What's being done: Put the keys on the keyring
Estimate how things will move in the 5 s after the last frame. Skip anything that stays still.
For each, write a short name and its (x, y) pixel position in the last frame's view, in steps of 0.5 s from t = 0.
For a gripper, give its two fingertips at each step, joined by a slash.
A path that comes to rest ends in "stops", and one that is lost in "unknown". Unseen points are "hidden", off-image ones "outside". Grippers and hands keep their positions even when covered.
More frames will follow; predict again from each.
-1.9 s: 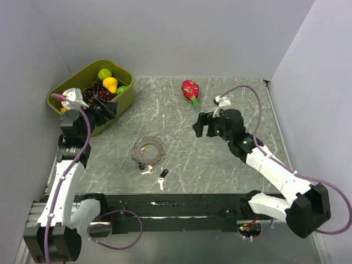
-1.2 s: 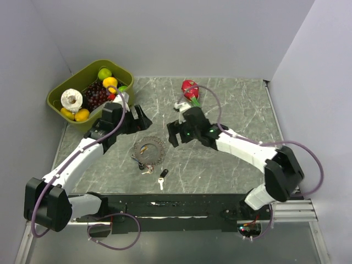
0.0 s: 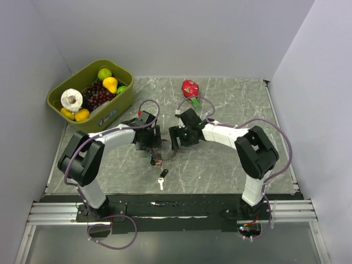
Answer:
large metal keyring with tagged keys: (163, 148) (163, 148) (164, 148) (166, 148) (166, 148) (165, 148) (165, 147) (165, 147) (166, 146) (167, 139) (166, 139)
robot's left gripper: (146, 149)/(160, 147) (141, 143)/(155, 140) (148, 146)/(159, 142) (152, 149)/(159, 147) (146, 139)/(159, 137) (155, 141)/(166, 140) (165, 144)/(176, 146) (162, 145)/(174, 147) (148, 144)/(159, 142) (152, 148)/(163, 147) (147, 139)/(160, 139)
robot's right gripper: (173, 149)/(186, 146) (174, 146)/(187, 143) (175, 151)/(182, 150) (175, 148)/(180, 148) (174, 141)/(181, 140) (179, 149)/(185, 148) (177, 152)/(182, 151) (177, 155)/(181, 155) (178, 154)/(178, 154) (179, 142)/(179, 142) (176, 140)/(186, 137)

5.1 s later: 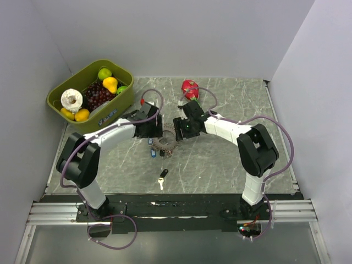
large metal keyring with tagged keys: (166, 139) (166, 139) (167, 139) (168, 141) (168, 142) (169, 143) (173, 148) stops
robot's left gripper: (146, 136)/(160, 135) (149, 130)/(161, 130) (151, 140)/(159, 139) (155, 151)/(167, 151) (148, 129)/(160, 129) (154, 137)/(160, 136) (156, 149)/(161, 148) (152, 144)/(163, 143) (150, 141)/(159, 138) stops
robot's right gripper: (177, 140)/(188, 137) (178, 146)/(190, 146) (171, 143)/(182, 145) (172, 140)/(183, 141) (175, 137)/(187, 138) (175, 142)/(185, 144) (177, 141)/(187, 143) (180, 138)/(190, 139) (182, 136)/(189, 137) (185, 140)/(189, 141) (186, 142)/(186, 142)

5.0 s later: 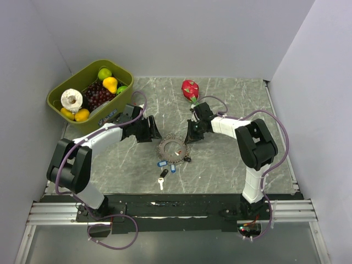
large metal keyring with tagged keys: (174, 150) (177, 144) (186, 141) (178, 144) stops
robot's left gripper: (151, 141)/(161, 138) (151, 135)/(160, 133) (150, 123)/(160, 123) (160, 118)/(166, 120) (167, 121)/(170, 124) (173, 124)/(175, 127) (174, 123)/(175, 125) (176, 126)/(177, 127) (178, 127)/(178, 127) stops
robot's right gripper: (186, 142)/(186, 142) (187, 131)/(187, 131) (184, 126)/(184, 126) (180, 129)/(180, 129) (178, 126)/(178, 126) (177, 126)/(177, 126) (177, 127)/(177, 127) (177, 126)/(177, 126) (178, 126)/(178, 126) (178, 124)/(178, 124) (180, 120)/(180, 120)

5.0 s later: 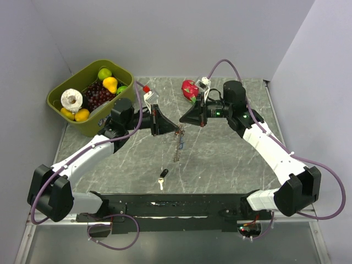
robot's left gripper: (178, 128)/(178, 128) (178, 129)/(178, 129) (178, 129)/(178, 129) (178, 129)/(178, 129) (168, 120)/(170, 125) (172, 124)/(173, 128) (175, 125)/(175, 128) (176, 126)/(177, 128) (178, 126)/(178, 127) (179, 128)/(179, 128) (176, 126)/(176, 126)
robot's right gripper: (180, 120)/(180, 120) (180, 124)/(181, 120) (181, 127)/(181, 126) (180, 128)/(180, 128) (180, 128)/(180, 128) (180, 127)/(180, 127) (180, 127)/(180, 127) (180, 127)/(180, 127) (180, 127)/(180, 127) (180, 127)/(180, 127) (182, 133)/(183, 120)

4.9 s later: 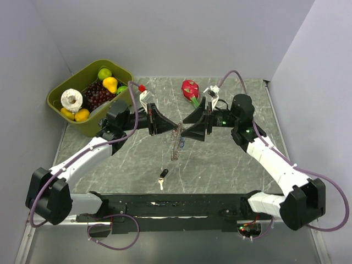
large metal keyring with tagged keys: (177, 142) (174, 144) (169, 154) (170, 151) (172, 145) (154, 130) (147, 126) (137, 132) (131, 131) (128, 129) (126, 128)
robot's left gripper: (177, 127)/(177, 127) (172, 129)/(172, 129) (166, 138)/(166, 138) (166, 138)/(166, 138) (171, 130)/(171, 130) (155, 117)/(155, 117) (142, 113)/(142, 113) (130, 119)/(130, 119) (126, 118)/(126, 118) (119, 116)/(119, 116) (117, 116)/(117, 116)
robot's right gripper: (181, 133)/(183, 121) (184, 130)/(187, 116) (185, 130)/(188, 117) (184, 129)/(187, 116) (184, 130)/(187, 117) (184, 132)/(187, 118) (174, 145)/(179, 132) (167, 159)/(178, 150) (160, 174)/(173, 164) (158, 176)/(168, 168) (160, 178)/(165, 174)

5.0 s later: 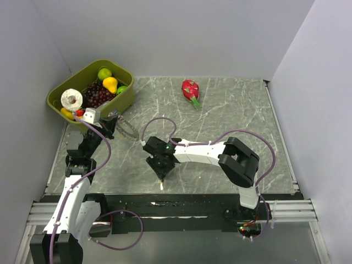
silver key with black tag: (163, 178) (163, 178) (163, 178) (163, 176) (163, 174) (163, 174) (163, 174) (163, 174) (162, 175) (167, 169) (170, 165)
robot's right gripper: (159, 178)/(165, 173) (159, 180)/(163, 176) (157, 180)/(159, 179) (160, 177)/(160, 177) (167, 172)/(167, 172) (173, 164)/(173, 164) (161, 174)/(169, 166) (161, 176)/(168, 167) (162, 172)/(162, 172) (166, 168)/(166, 168) (181, 157)/(181, 157)

